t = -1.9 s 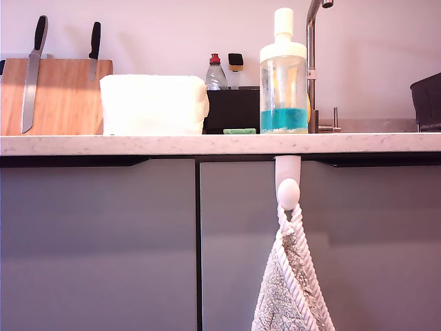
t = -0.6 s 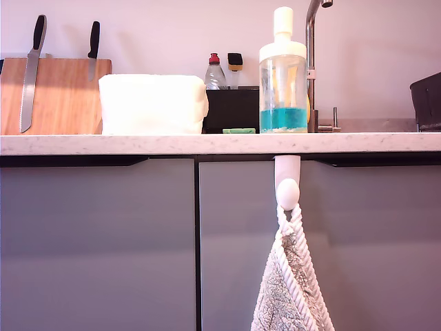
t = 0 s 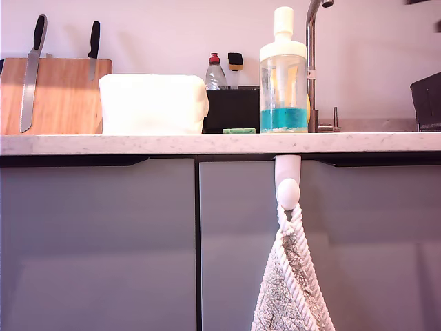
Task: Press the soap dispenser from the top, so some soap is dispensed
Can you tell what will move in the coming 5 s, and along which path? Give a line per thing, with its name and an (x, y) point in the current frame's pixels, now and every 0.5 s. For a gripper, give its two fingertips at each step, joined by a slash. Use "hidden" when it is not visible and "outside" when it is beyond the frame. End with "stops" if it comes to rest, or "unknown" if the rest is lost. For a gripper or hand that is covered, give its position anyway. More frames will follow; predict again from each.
right gripper: (405, 2)/(435, 29) (330, 70)/(365, 87) (284, 89)/(318, 100) (262, 102)/(297, 109) (257, 107)/(292, 112) (256, 107)/(290, 111) stops

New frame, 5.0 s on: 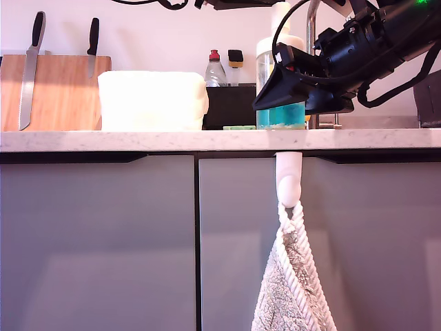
right gripper: (253, 107)/(287, 111) (253, 108)/(287, 111) (254, 108)/(287, 111) (253, 108)/(287, 111) (253, 108)/(287, 111) (254, 109)/(288, 112) (258, 113)/(292, 116) (264, 118)/(298, 122) (310, 104)/(334, 108) (356, 91)/(371, 94) outside

